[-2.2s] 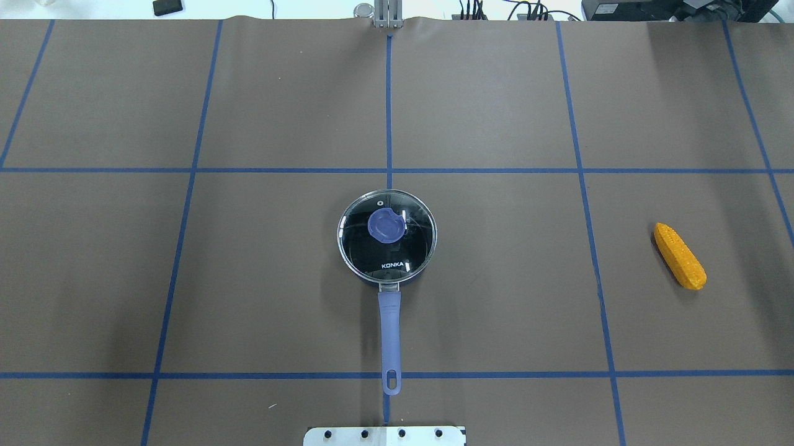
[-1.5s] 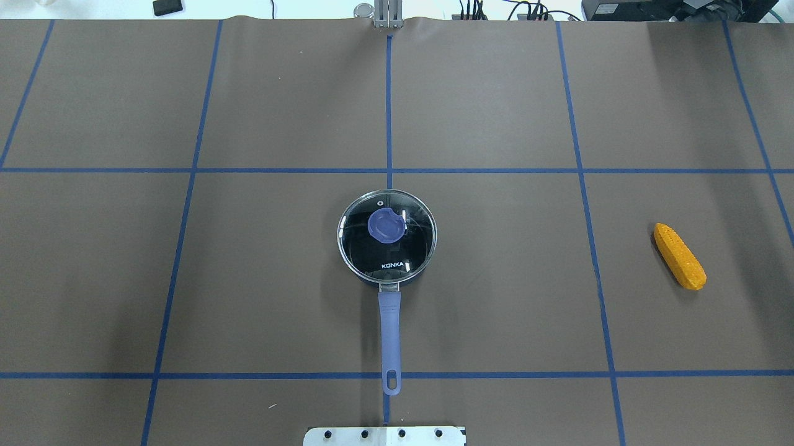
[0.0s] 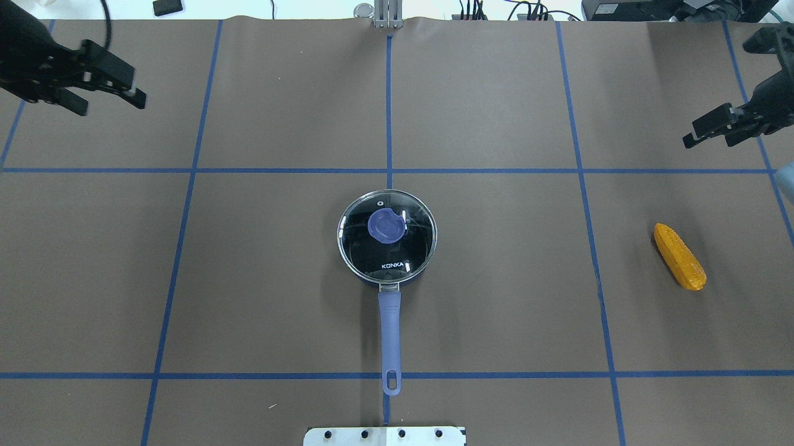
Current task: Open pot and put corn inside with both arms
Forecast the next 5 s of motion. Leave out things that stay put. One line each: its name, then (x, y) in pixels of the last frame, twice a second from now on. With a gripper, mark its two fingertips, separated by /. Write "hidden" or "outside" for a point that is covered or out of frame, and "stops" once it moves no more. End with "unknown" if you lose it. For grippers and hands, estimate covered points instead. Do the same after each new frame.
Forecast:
yellow corn cob: (680, 256) (680, 256) (680, 256) (680, 256) (680, 256) (680, 256) (680, 256) (680, 256) (676, 254) (674, 242) (672, 227)
robot's left gripper: (93, 110)/(147, 104) (215, 147)/(272, 138) (285, 161)/(344, 151) (319, 180)/(375, 170) (343, 195)/(398, 185) (352, 201)/(405, 192) (355, 201)/(406, 193) (362, 205)/(412, 197) (363, 207)/(413, 199) (361, 208)/(411, 201) (364, 216)/(414, 209)
robot's right gripper: (686, 146)/(725, 144) (691, 210)/(731, 203) (684, 235)/(725, 225) (668, 249)/(709, 238) (664, 260)/(704, 247) (663, 264)/(703, 251) (662, 265)/(700, 253) (667, 267)/(691, 260) (667, 266)/(685, 260) (662, 253)/(681, 248) (660, 236)/(679, 231)

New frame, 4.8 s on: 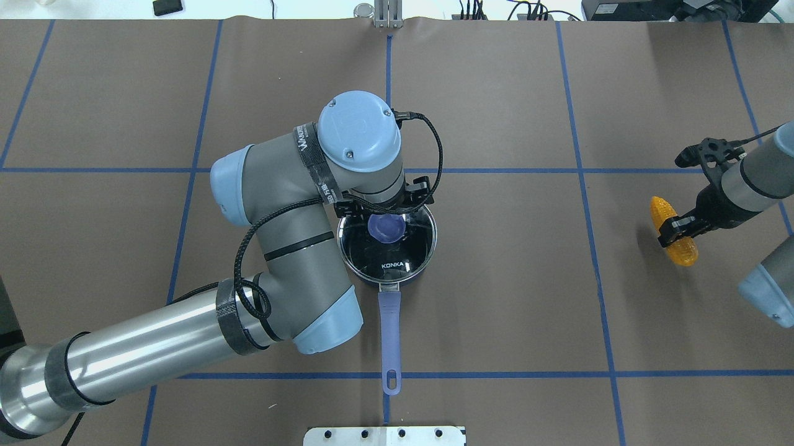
glass lid with blue knob: (387, 235) (387, 235) (387, 235) (386, 236) (380, 237) (356, 229) (301, 215) (239, 208) (177, 202) (121, 202) (97, 212)
yellow corn cob: (674, 232) (670, 222) (670, 222) (668, 220) (666, 219) (650, 209) (607, 194) (549, 193) (490, 192) (442, 197) (425, 204)
robot's left gripper: (363, 212)/(413, 205) (364, 219)/(412, 213) (368, 220)/(406, 216) (369, 221)/(403, 217) (364, 222)/(399, 219) (345, 213)/(380, 213) (288, 192)/(323, 196) (226, 182)/(258, 190) (160, 180)/(189, 190) (107, 182)/(134, 193) (85, 194)/(109, 207)
robot's right gripper: (662, 242)/(681, 237) (658, 233)/(677, 228) (658, 232)/(677, 227) (657, 231)/(676, 227) (655, 230)/(674, 225) (643, 221)/(662, 217) (597, 203)/(617, 201) (527, 204)/(549, 204) (470, 199)/(493, 201) (426, 205)/(449, 208) (409, 211)/(433, 214)

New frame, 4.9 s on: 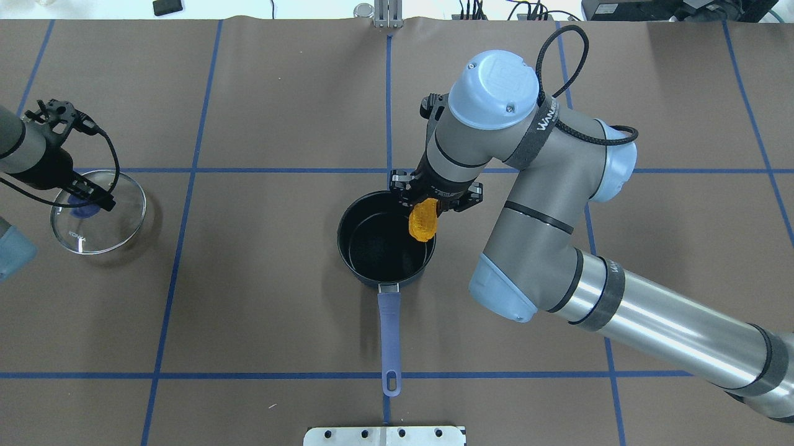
yellow corn cob: (426, 203) (420, 210) (410, 216) (398, 227) (397, 236) (380, 244) stops
robot's left gripper: (86, 192)/(111, 205) (83, 198)/(106, 211) (75, 190)/(107, 207) (57, 165)/(91, 178) (48, 155)/(87, 168) (41, 151)/(80, 163) (0, 131)/(38, 145) outside outside outside outside
robot's right gripper: (410, 210)/(434, 213) (404, 215)/(428, 218) (397, 220)/(421, 223) (384, 230)/(408, 233) (385, 240)/(408, 242) (374, 221)/(422, 226) (437, 140)/(488, 143) (580, 81)/(630, 78) (703, 76)/(752, 74) (792, 86)/outside outside

